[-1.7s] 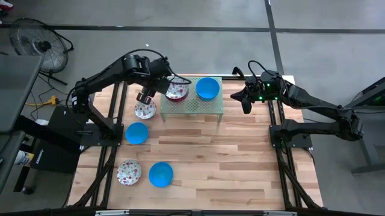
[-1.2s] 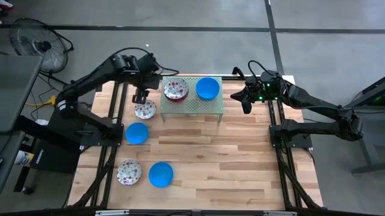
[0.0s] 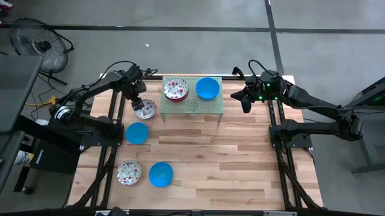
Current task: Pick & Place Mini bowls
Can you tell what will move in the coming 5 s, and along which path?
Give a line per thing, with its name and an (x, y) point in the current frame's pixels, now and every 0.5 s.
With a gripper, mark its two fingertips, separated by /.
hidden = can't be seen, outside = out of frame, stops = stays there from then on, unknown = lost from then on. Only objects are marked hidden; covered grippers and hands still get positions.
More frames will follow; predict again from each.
white floral mini bowl: (145, 109) (145, 109) (145, 109) (146, 110) (147, 106) (145, 98) (149, 83) (156, 76) (164, 77) (170, 82) (174, 85)
robot's left gripper: (138, 98)/(141, 103) (137, 103)/(141, 107) (138, 105)/(142, 108) (140, 106)/(141, 106) (143, 102)/(143, 102) (141, 92)/(141, 92) (143, 75)/(143, 75) (152, 67)/(152, 67) (161, 72)/(161, 72) (170, 78)/(170, 79) (168, 79)/(168, 79)

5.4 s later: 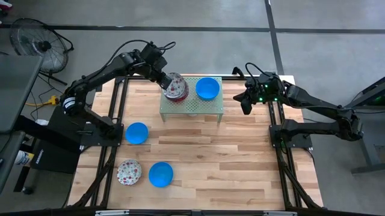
robot's left gripper: (167, 80)/(168, 80) (167, 79)/(168, 80) (168, 77)/(171, 80) (171, 66)/(173, 71) (161, 76)/(163, 80) (147, 90)/(149, 95) (143, 108)/(144, 111) (145, 118)/(145, 122) (144, 120)/(144, 124) (137, 120)/(138, 124) (136, 122)/(136, 126)
robot's right gripper: (232, 98)/(232, 98) (233, 98)/(233, 98) (233, 99)/(233, 99) (233, 99)/(233, 99) (233, 99)/(233, 99) (234, 101)/(234, 101) (242, 101)/(242, 101) (245, 101)/(245, 101) (245, 104)/(245, 103) stops

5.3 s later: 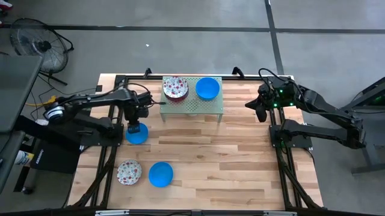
blue mini bowl: (137, 133) (137, 133) (139, 134) (146, 118) (152, 102) (181, 75) (202, 61) (210, 58) (214, 59) (215, 59) (216, 62)
robot's left gripper: (135, 122)/(135, 126) (137, 122)/(138, 125) (138, 125)/(138, 125) (139, 117)/(139, 117) (148, 91)/(148, 91) (173, 63)/(173, 63) (196, 53)/(196, 53) (201, 50)/(201, 50) (205, 52)/(205, 52) (207, 54)/(207, 54) (208, 56)/(210, 59)
robot's right gripper: (244, 106)/(244, 106) (244, 106)/(244, 106) (244, 107)/(244, 107) (245, 109)/(245, 109) (245, 106)/(245, 106) (242, 98)/(242, 96) (233, 86)/(235, 77) (220, 77)/(226, 68) (219, 72)/(226, 63) (224, 65)/(229, 61) (229, 61)/(229, 61)

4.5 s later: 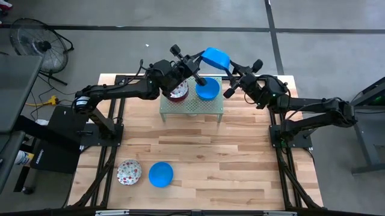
blue mini bowl: (215, 59) (216, 62) (217, 64) (217, 67) (214, 71) (211, 76) (210, 81) (208, 85) stops
robot's left gripper: (207, 54)/(207, 54) (208, 56)/(210, 59) (211, 57)/(214, 65) (197, 43)/(201, 52) (171, 58)/(172, 68) (163, 77)/(163, 86) (152, 85)/(154, 94) (146, 86)/(149, 95) (146, 88)/(149, 97) (146, 92)/(148, 101) (144, 112)/(143, 120)
robot's right gripper: (224, 65)/(229, 61) (229, 61)/(229, 61) (228, 62)/(228, 62) (226, 61)/(227, 61) (222, 60)/(222, 60) (216, 70)/(216, 70) (218, 78)/(218, 78) (215, 83)/(215, 83) (214, 81)/(217, 79) (218, 81)/(220, 78) (227, 90)/(229, 88)

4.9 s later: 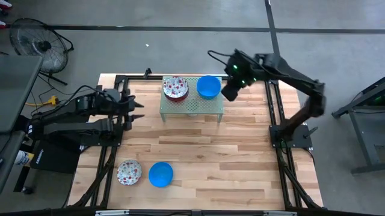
white floral mini bowl: (129, 172) (129, 172) (129, 172) (129, 172) (129, 172) (129, 172) (129, 174) (131, 178) (135, 164) (144, 136) (157, 97)
robot's left gripper: (144, 107)/(144, 115) (137, 126)/(135, 133) (136, 135)/(135, 142) (129, 151)/(127, 159) (128, 155)/(127, 163) (132, 156)/(131, 164) (134, 159)/(133, 165) (132, 164)/(132, 164) (132, 156)/(132, 156) (144, 128)/(144, 128) (149, 85)/(149, 85)
robot's right gripper: (227, 86)/(229, 84) (224, 107)/(226, 105) (225, 118)/(226, 116) (226, 127)/(226, 124) (226, 128)/(227, 126) (226, 128)/(226, 126) (226, 128)/(226, 126) (226, 129)/(226, 126) (226, 129)/(227, 126) (230, 128)/(231, 126) (231, 128)/(231, 126)

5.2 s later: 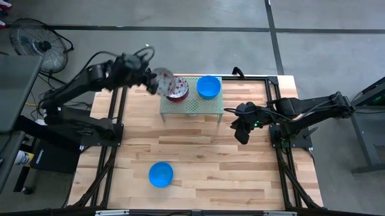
white floral mini bowl: (162, 82) (166, 83) (171, 84) (174, 84) stops
robot's left gripper: (156, 74)/(156, 74) (167, 72)/(168, 72) (164, 79)/(164, 79) (167, 79)/(167, 79) (168, 78)/(172, 81) (161, 64)/(166, 69) (163, 80)/(167, 87) (164, 113)/(166, 122) (154, 144)/(156, 152) (152, 157)/(154, 165) (151, 159)/(154, 166)
robot's right gripper: (230, 127)/(231, 125) (233, 127)/(234, 125) (234, 128)/(235, 126) (234, 128)/(235, 125) (235, 128)/(236, 125) (235, 128)/(236, 126) (235, 129)/(237, 127) (237, 131)/(238, 129) (243, 135)/(244, 132) (244, 138)/(245, 136) (245, 141)/(246, 138)

